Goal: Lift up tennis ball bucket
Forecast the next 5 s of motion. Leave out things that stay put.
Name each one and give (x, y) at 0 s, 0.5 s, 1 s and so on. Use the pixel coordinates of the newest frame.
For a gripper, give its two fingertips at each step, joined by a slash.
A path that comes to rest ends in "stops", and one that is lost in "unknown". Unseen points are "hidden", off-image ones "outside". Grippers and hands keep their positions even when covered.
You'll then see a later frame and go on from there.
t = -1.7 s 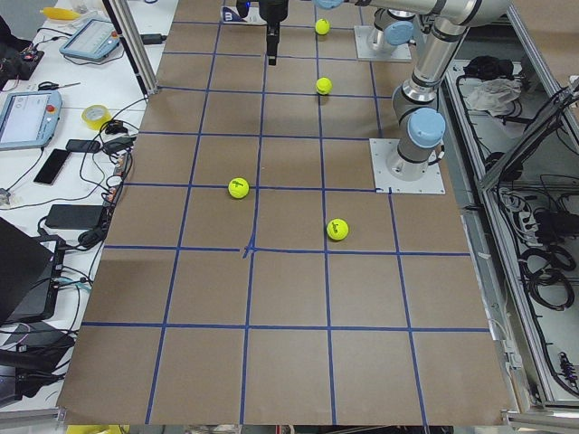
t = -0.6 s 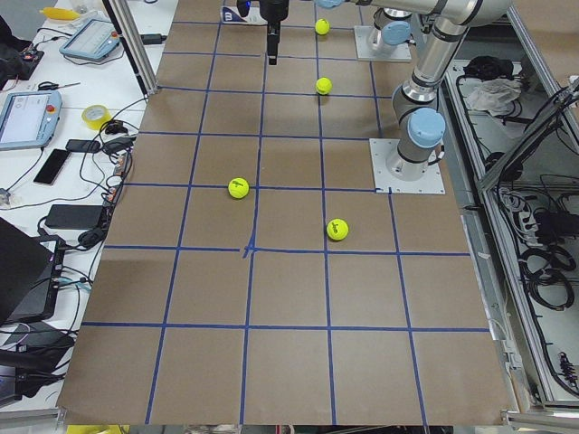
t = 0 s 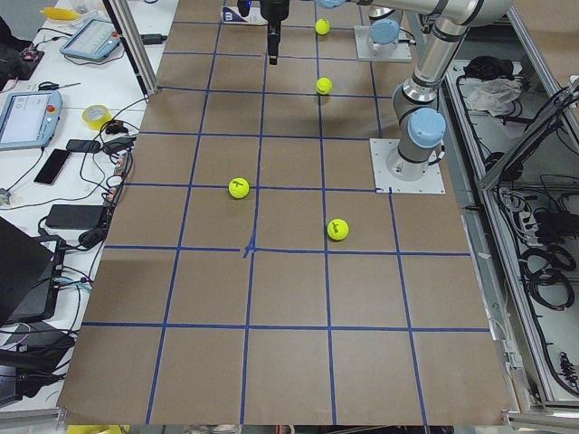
clear tennis ball can with white and blue label: (244, 15) (244, 15) (244, 15) (244, 15) (244, 15) (244, 15) (244, 15) (244, 15) (242, 14) (237, 10) (232, 8)
robot's right gripper: (228, 2)/outside (225, 12)/(229, 2) (229, 20)/(231, 11) (228, 23)/(230, 14) (227, 25)/(228, 16) (227, 26)/(228, 17) (229, 27)/(230, 19) (229, 28)/(230, 20) (227, 23)/(228, 16) (222, 23)/(220, 15) (215, 23)/(212, 13)

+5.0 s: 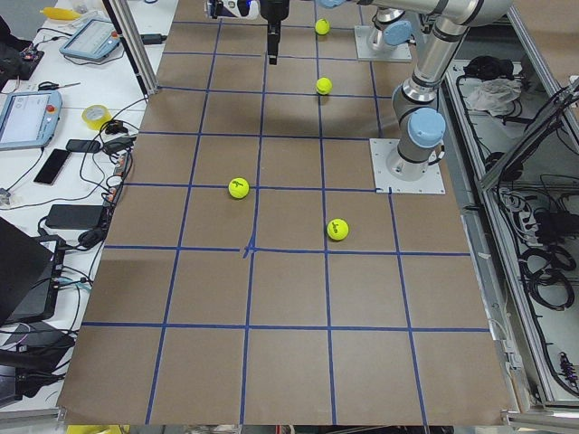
clear tennis ball can with white and blue label: (233, 7) (230, 25) (227, 44) (228, 58) (231, 68) (236, 77) (244, 84) (247, 88) (250, 92) (252, 95) (255, 93)
robot's right gripper: (215, 22)/(212, 12) (218, 50)/(214, 42) (211, 59)/(205, 51) (208, 63)/(201, 55) (212, 70)/(206, 63) (225, 88)/(218, 80) (241, 99)/(228, 92) (253, 112)/(238, 106) (253, 114)/(238, 110) (256, 111)/(241, 107) (263, 109)/(246, 105)

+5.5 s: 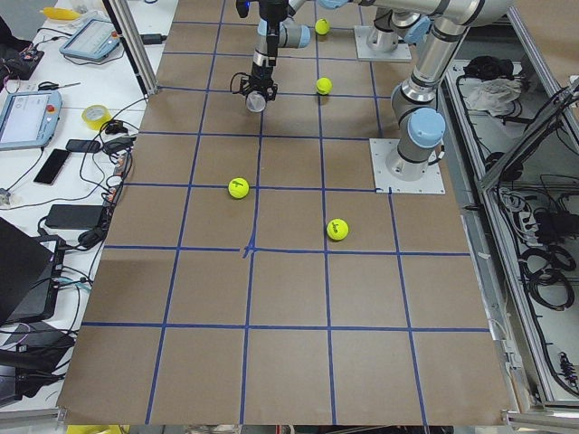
robot's left gripper: (272, 67)/(273, 48) (273, 67)/(274, 48) (274, 68)/(275, 48) (272, 68)/(272, 48) (262, 84)/(263, 62) (253, 107)/(256, 85) (254, 116)/(254, 93) (258, 119)/(257, 99) (259, 117)/(258, 101) (257, 107)/(256, 96) (253, 98)/(252, 92)
robot's right gripper: (264, 110)/(248, 106) (265, 106)/(246, 101) (264, 104)/(247, 100) (261, 83)/(240, 77) (255, 33)/(235, 24) outside outside outside outside outside outside

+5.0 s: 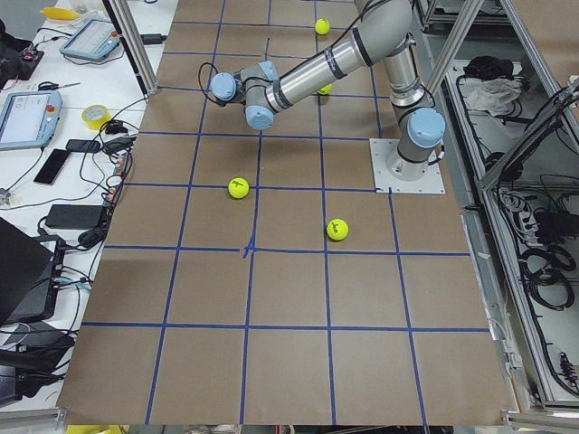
clear tennis ball can with white and blue label: hidden hidden hidden (238, 80) (235, 88) (233, 94) stops
robot's left gripper: (253, 99)/(252, 92) (249, 89)/(249, 89) (243, 69)/(243, 69) (236, 61)/(236, 61) (236, 69)/(236, 69) (234, 74)/(234, 74) (233, 70)/(237, 63) (244, 50)/(251, 38) (272, 54)/(277, 41) (273, 63)/(276, 44) (273, 64)/(277, 47)

